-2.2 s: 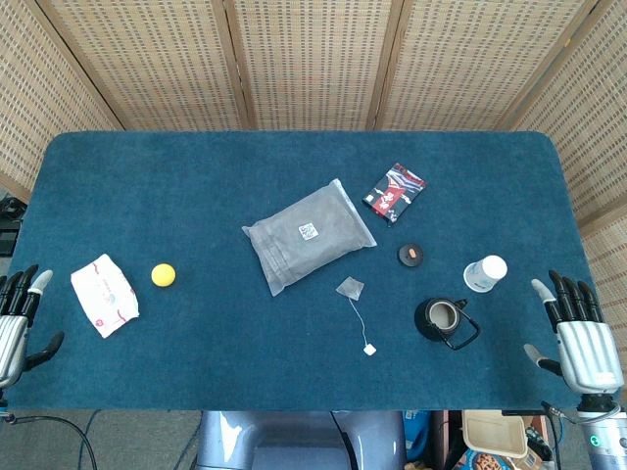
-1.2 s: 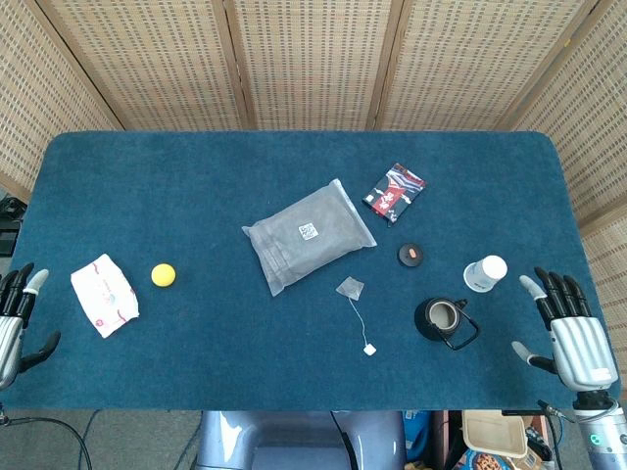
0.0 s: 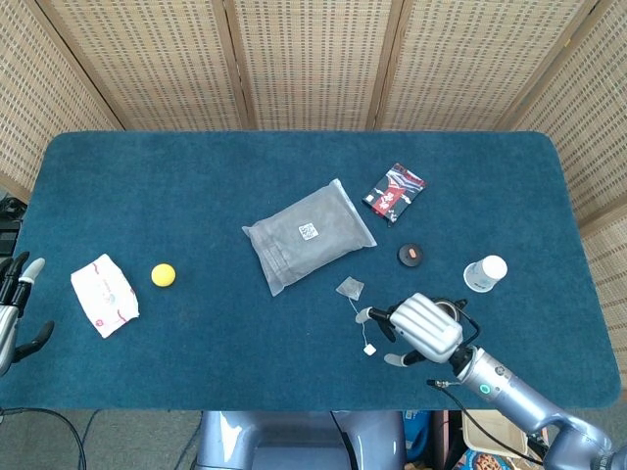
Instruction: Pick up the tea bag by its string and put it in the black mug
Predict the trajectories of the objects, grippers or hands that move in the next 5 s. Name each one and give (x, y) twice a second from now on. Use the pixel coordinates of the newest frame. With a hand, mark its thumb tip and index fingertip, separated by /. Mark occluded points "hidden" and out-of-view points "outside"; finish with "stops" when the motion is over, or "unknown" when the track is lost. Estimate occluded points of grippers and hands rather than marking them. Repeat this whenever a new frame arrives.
left robot hand: (52, 322)/(42, 259) (49, 316)/(39, 253) (49, 313)/(38, 250) (47, 314)/(37, 250) (44, 316)/(34, 252) (43, 317)/(32, 254) stops
right robot hand: (386, 358)/(358, 319) (367, 356)/(345, 329) (364, 353)/(349, 336) (365, 350)/(356, 340) (366, 350)/(360, 343) (366, 350)/(363, 346) (367, 351)/(364, 349) (368, 352)/(365, 350) (367, 351)/(364, 348) (366, 349)/(363, 347) (365, 344)/(362, 342)

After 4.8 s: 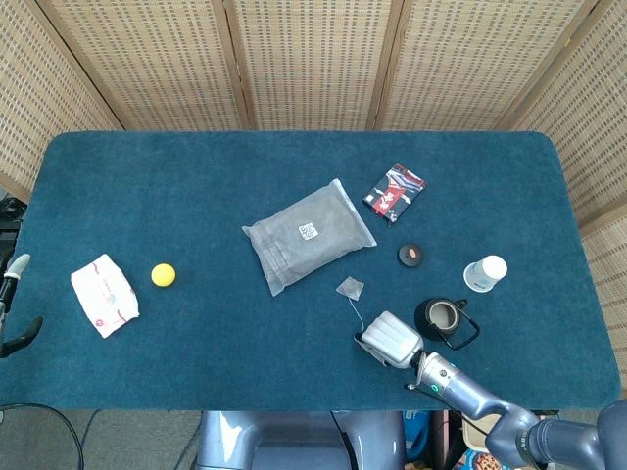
tea bag with string and tag: (350, 289) (350, 289) (360, 298) (387, 319) (390, 287) (422, 305) (433, 298) (436, 305) (434, 294) (438, 305) (445, 314)
right robot hand: (365, 348)/(362, 346) (365, 339)/(362, 337) (377, 312)/(374, 309) (397, 295)/(394, 291) (425, 286)/(421, 283) (449, 279)/(444, 275) (467, 283)/(463, 279) (468, 290)/(464, 286) (471, 295)/(467, 291) (479, 296)/(474, 292) (479, 300)/(474, 297)

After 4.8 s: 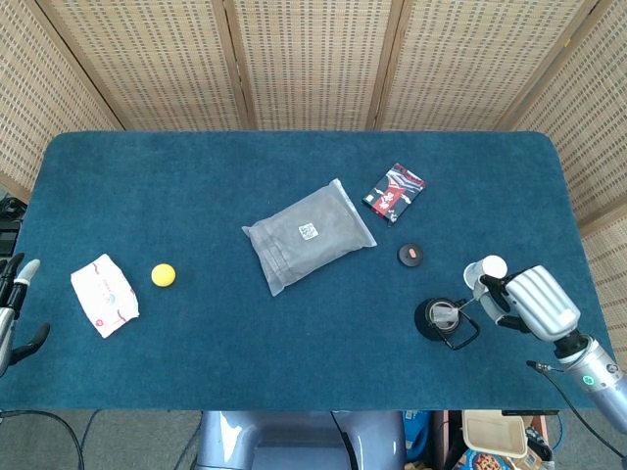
right robot hand: (481, 297)/(476, 294) (475, 305)/(470, 302) (480, 300)/(475, 297) (490, 297)/(478, 281) (495, 296)/(477, 270) (475, 300)/(456, 279) (455, 310)/(434, 297) (459, 321)/(446, 308) (460, 327)/(446, 313) (457, 327)/(444, 314) (455, 320)/(440, 307)

